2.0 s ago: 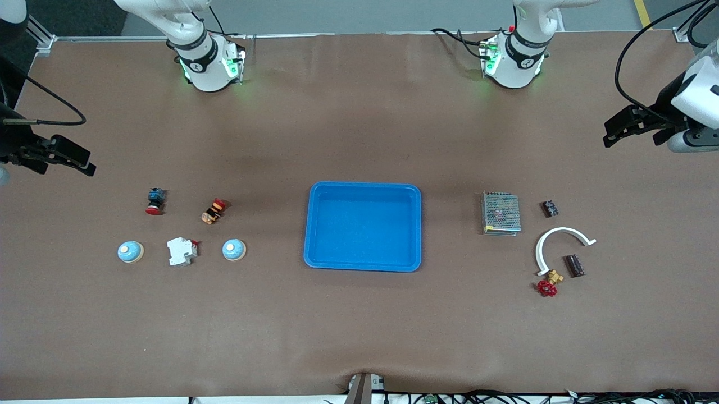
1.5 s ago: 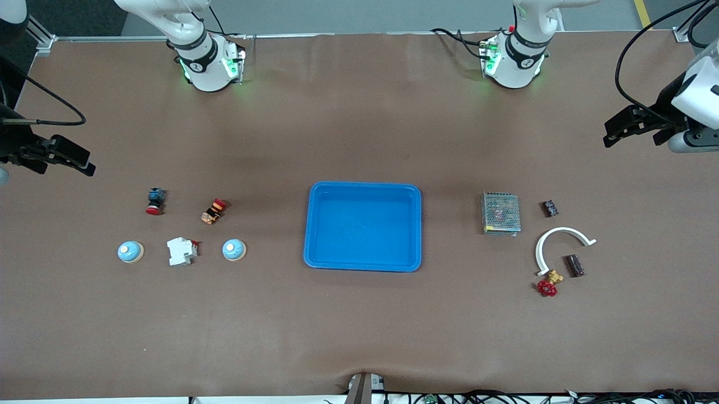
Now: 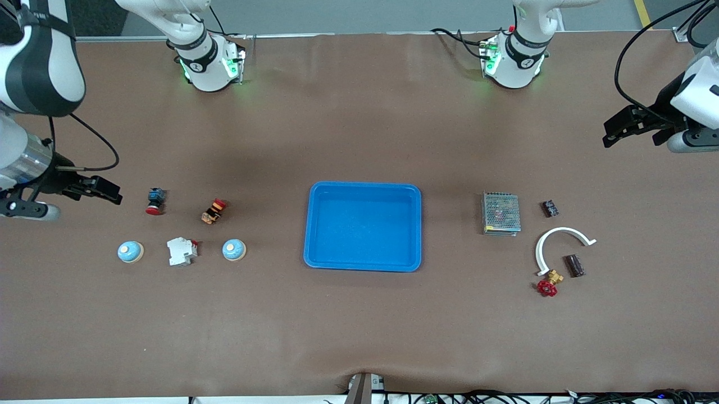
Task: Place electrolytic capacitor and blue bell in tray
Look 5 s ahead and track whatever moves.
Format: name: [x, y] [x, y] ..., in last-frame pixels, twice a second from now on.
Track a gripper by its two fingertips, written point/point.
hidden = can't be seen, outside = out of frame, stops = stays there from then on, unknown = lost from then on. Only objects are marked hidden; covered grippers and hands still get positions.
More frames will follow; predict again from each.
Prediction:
blue bell: [130, 251] [130, 251] [130, 251] [130, 251] [130, 252] [129, 252] [128, 254] [143, 260] [197, 256] [275, 237] [324, 214]
robot's left gripper: [606, 144]/[651, 143] [614, 155]/[660, 151] [618, 203]/[660, 198] [609, 240]/[645, 233] [587, 266]/[618, 258] [574, 280]/[603, 272] [571, 281]/[600, 273] [566, 279]/[594, 270] [563, 277]/[590, 268] [564, 277]/[590, 268] [567, 274]/[583, 268]
robot's right gripper: [81, 197]/[118, 201] [91, 222]/[124, 226] [111, 240]/[141, 243] [111, 248]/[140, 249] [112, 251]/[141, 252] [114, 253]/[142, 254] [119, 254]/[139, 254] [121, 262]/[143, 261] [198, 257]/[219, 262] [266, 234]/[285, 242] [314, 208]/[332, 218]

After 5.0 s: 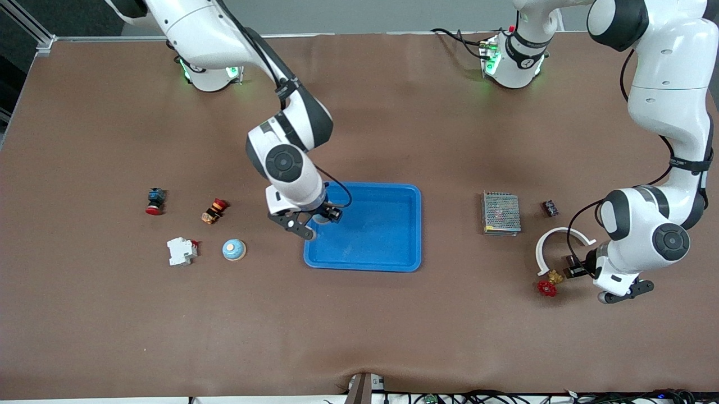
dark brown electrolytic capacitor: [574, 265] [574, 265] [584, 261] [574, 251] [521, 240] [468, 229] [433, 224] [411, 223] [390, 223] hidden hidden
robot's left gripper: [567, 274]/[583, 268] [570, 273]/[579, 270] [578, 273]/[588, 270] [589, 258]/[599, 252] [519, 252]/[529, 244] [470, 239]/[478, 230] [421, 219]/[428, 210] [397, 218]/[405, 211] [389, 222]/[397, 215] [391, 217]/[399, 210] [396, 211]/[404, 205]
robot's right gripper: [314, 208]/[332, 218] [327, 203]/[344, 212] [329, 198]/[346, 207] [327, 201]/[344, 209] [325, 205]/[341, 214] [323, 204]/[347, 217] [314, 204]/[340, 219] [247, 229]/[277, 239] [218, 247]/[249, 252] [208, 253]/[238, 256] [212, 252]/[241, 255]

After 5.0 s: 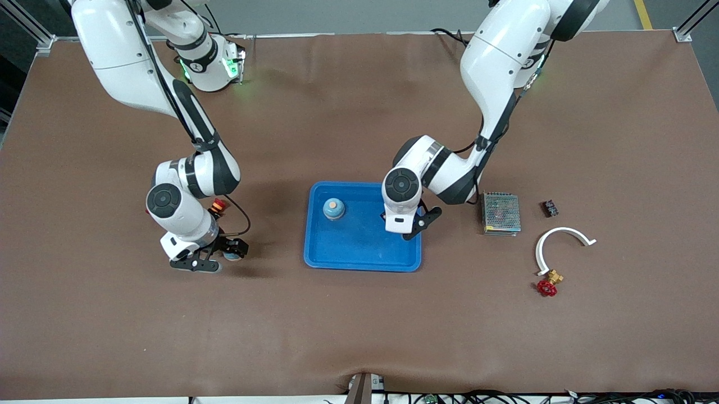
blue bell: [234, 249] [234, 249] [234, 250] [236, 250] [245, 248] [280, 240] [316, 234] [324, 240] [328, 243] stops
robot's left gripper: [396, 211]/[404, 205] [393, 213]/[407, 201] [407, 219]/[432, 199] [487, 222]/[520, 206] [580, 218]/[617, 209] [586, 222]/[620, 216] [556, 214]/[585, 205] [543, 213]/[569, 201] [539, 216]/[564, 204] stops
robot's right gripper: [212, 252]/[241, 255] [216, 250]/[244, 253] [218, 249]/[246, 252] [225, 250]/[245, 252] [231, 247]/[251, 250] [276, 235]/[296, 243] [308, 226]/[327, 237] [312, 234]/[329, 246] [322, 235]/[338, 246] stops

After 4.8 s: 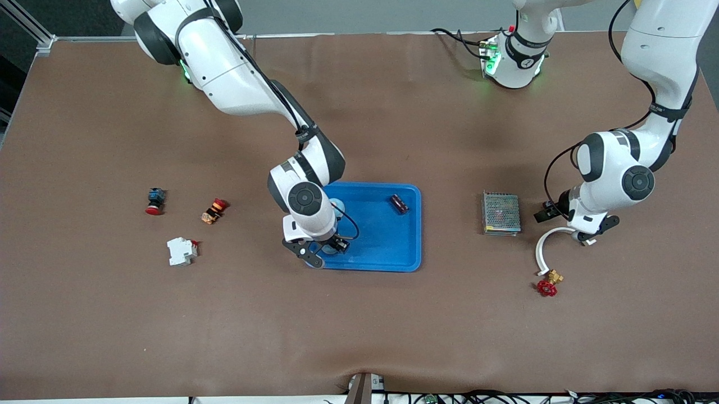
small black electrolytic capacitor: [549, 208] [548, 209] [547, 210] [540, 219] [512, 231] [469, 237] [425, 237] [403, 237] stops
robot's left gripper: [537, 217]/[560, 205] [539, 216]/[554, 208] [542, 215]/[550, 210] [538, 221]/[547, 216] [513, 233]/[522, 225] [455, 235]/[462, 226] [414, 235]/[421, 226] [402, 240]/[409, 232] [396, 237]/[403, 230] [393, 238]/[400, 230] [390, 245]/[407, 227]
robot's right gripper: [323, 238]/[339, 249] [323, 238]/[339, 248] [323, 236]/[340, 247] [322, 233]/[339, 244] [318, 229]/[341, 243] [316, 226]/[340, 241] [303, 229]/[328, 245] [268, 249]/[296, 262] [211, 271]/[243, 277] [136, 272]/[172, 274] [81, 237]/[121, 241]

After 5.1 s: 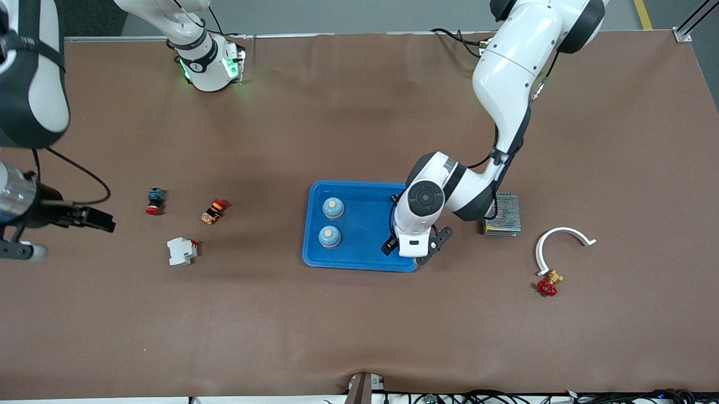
robot's left gripper: [389, 247]/[409, 227] [404, 246]/[427, 223] [470, 230]/[499, 207] [569, 205]/[604, 189] [597, 184]/[638, 178] [593, 174]/[636, 172] [610, 182]/[656, 183] [609, 187]/[654, 187] [609, 187]/[654, 187] [610, 187]/[655, 187] [611, 182]/[657, 181]
robot's right gripper: [71, 224]/[112, 228] [59, 185]/[102, 189] [58, 167]/[101, 171] [46, 156]/[89, 161] [38, 152]/[82, 157] [30, 145]/[74, 151] [27, 143]/[71, 150] [8, 141]/[54, 147] [6, 145]/[53, 152] [1, 150]/[48, 157] outside/[47, 161]

